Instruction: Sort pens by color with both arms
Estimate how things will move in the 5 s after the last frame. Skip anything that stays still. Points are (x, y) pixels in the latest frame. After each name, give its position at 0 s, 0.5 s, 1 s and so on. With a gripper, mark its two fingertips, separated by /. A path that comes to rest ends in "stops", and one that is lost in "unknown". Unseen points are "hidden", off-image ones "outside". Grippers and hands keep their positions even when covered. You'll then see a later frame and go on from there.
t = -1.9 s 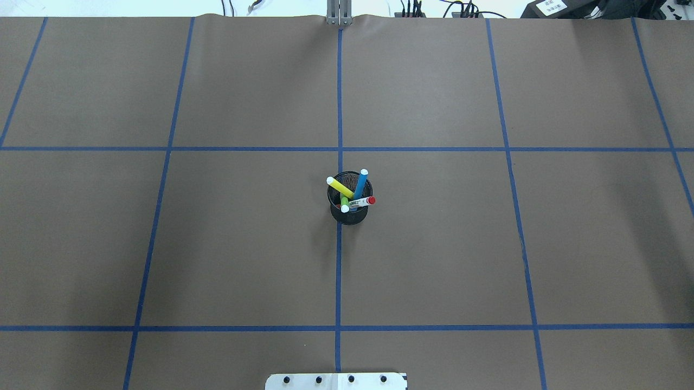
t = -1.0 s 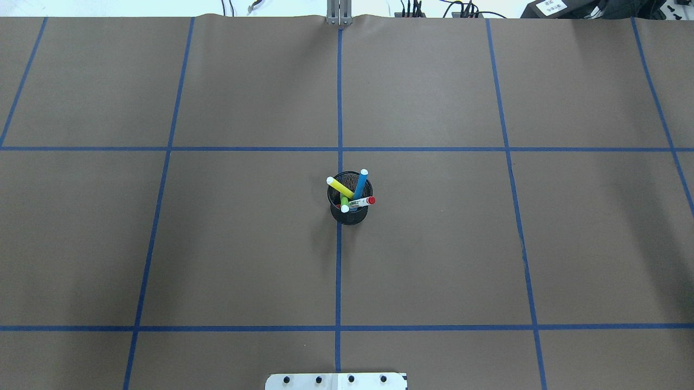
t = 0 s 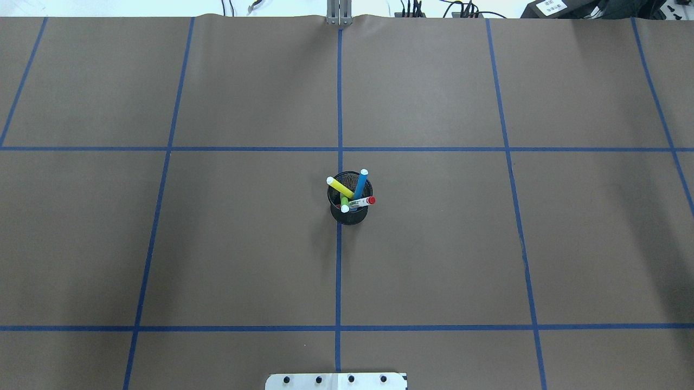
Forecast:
robot's right gripper: outside outside (674, 162)/outside (572, 144)/(611, 157) (451, 155)/(491, 174) (395, 171)/(436, 191) (368, 174)/(408, 196) (350, 162)/(387, 188) (349, 153)/(383, 179) (347, 153)/(377, 175) (343, 153)/(374, 172)

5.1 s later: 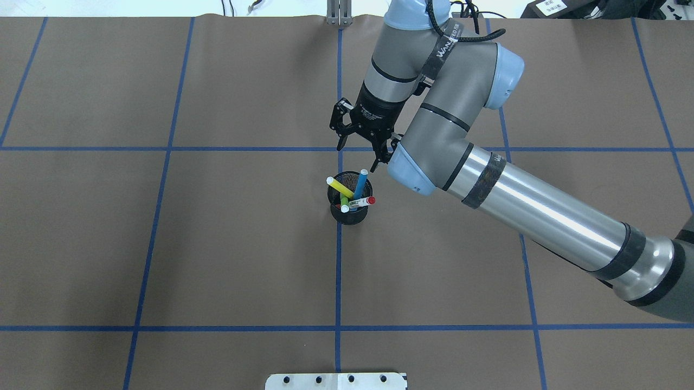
blue pen: (359, 190) (359, 190) (359, 190) (359, 190) (359, 189) (359, 188) (377, 153) (395, 119) (412, 84) hidden hidden
robot's right gripper: (342, 151)/(373, 170) (347, 155)/(374, 172) (350, 160)/(376, 176) (351, 167)/(375, 182) (357, 172)/(370, 181) (361, 173)/(368, 177) (368, 140)/(375, 146) (385, 110)/(393, 115) (414, 68)/(422, 72) (428, 52)/(436, 54) (423, 51)/(430, 52)

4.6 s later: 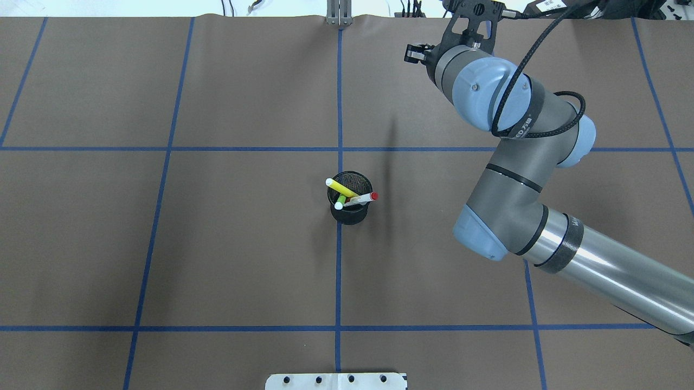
robot's left gripper: outside outside outside outside outside outside outside outside outside/(32, 125) (129, 148)/(172, 129) (236, 173)/(283, 152)
robot's right gripper: (428, 50)/(436, 51) (422, 55)/(430, 56) (419, 65)/(427, 66) (416, 74)/(424, 74) (412, 81)/(419, 81) (412, 86)/(419, 86) (409, 89)/(427, 89) (394, 88)/(432, 89) (430, 78)/(469, 84) (489, 72)/(528, 87) (548, 69)/(585, 92)

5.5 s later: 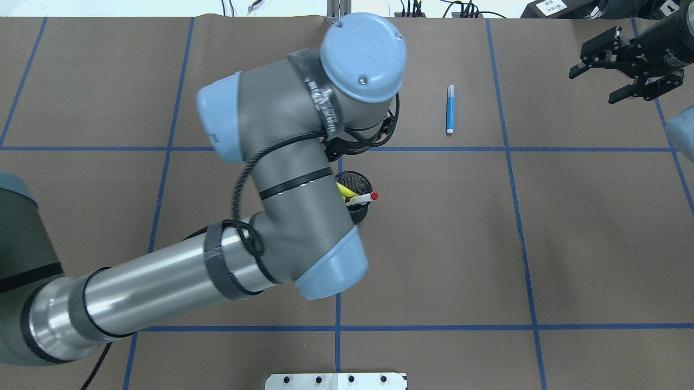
robot's left gripper: (323, 164)/(367, 143) (347, 182)/(385, 163) (352, 196)/(386, 178) (356, 197)/(387, 181) (353, 198)/(382, 184) (358, 201)/(378, 191) (365, 200)/(372, 197) (370, 195)/(378, 192) (367, 178)/(375, 174) (380, 129)/(389, 124) (393, 105)/(400, 102)
robot's right gripper: (571, 76)/(608, 98) (572, 76)/(609, 98) (560, 83)/(599, 102) (558, 85)/(597, 105) (558, 87)/(596, 106) (554, 90)/(593, 109) (553, 90)/(591, 109) (553, 90)/(591, 109) (551, 92)/(589, 111) (547, 91)/(586, 109) (529, 93)/(568, 108)

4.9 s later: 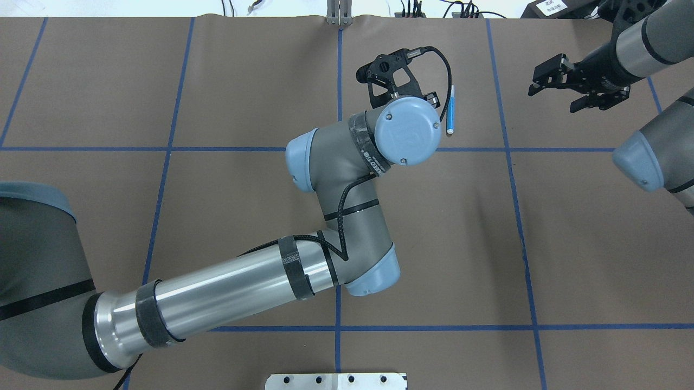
robot's left gripper: (396, 111)/(404, 107) (381, 99)/(389, 97) (387, 94)/(394, 92) (391, 94)/(398, 92) (390, 94)/(397, 91) (386, 97)/(395, 93) (385, 99)/(417, 86) (394, 81)/(434, 63) (313, 94)/(351, 73) (200, 91)/(234, 64) (168, 88)/(202, 59)
robot's right gripper: (532, 93)/(570, 108) (526, 91)/(565, 106) (525, 91)/(564, 106) (527, 94)/(566, 108) (528, 95)/(567, 110) (527, 97)/(566, 112) (526, 97)/(565, 112) (488, 95)/(525, 113) (400, 106)/(437, 130) (348, 151)/(384, 175) (347, 170)/(382, 193)

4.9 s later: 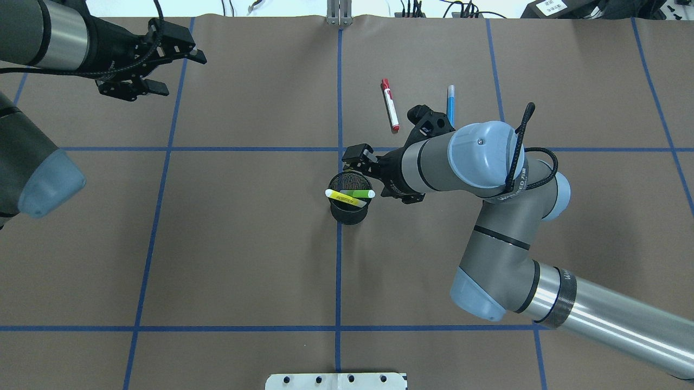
green pen: (356, 194) (356, 194) (356, 194) (356, 194) (352, 193) (349, 193) (351, 174) (360, 133) (369, 92) hidden hidden
yellow pen: (345, 198) (345, 198) (345, 198) (345, 198) (342, 199) (338, 199) (336, 198) (334, 194) stops
black mesh pen cup: (349, 197) (349, 197) (349, 197) (349, 197) (345, 195) (340, 193) stops
robot's left gripper: (170, 88)/(204, 59) (166, 88)/(201, 58) (167, 87)/(202, 57) (166, 86)/(201, 56) (166, 86)/(201, 56) (165, 86)/(201, 55) (165, 86)/(200, 56) (165, 87)/(200, 57) (165, 88)/(200, 58) (158, 92)/(193, 62) (156, 94)/(191, 64)
robot's right gripper: (348, 167)/(382, 190) (346, 173)/(380, 195) (345, 176)/(377, 197) (345, 180)/(374, 198) (348, 183)/(369, 196) (352, 185)/(363, 193) (354, 186)/(361, 190) (361, 155)/(368, 160) (374, 88)/(381, 94) (365, 50)/(372, 55) (344, 61)/(351, 64)

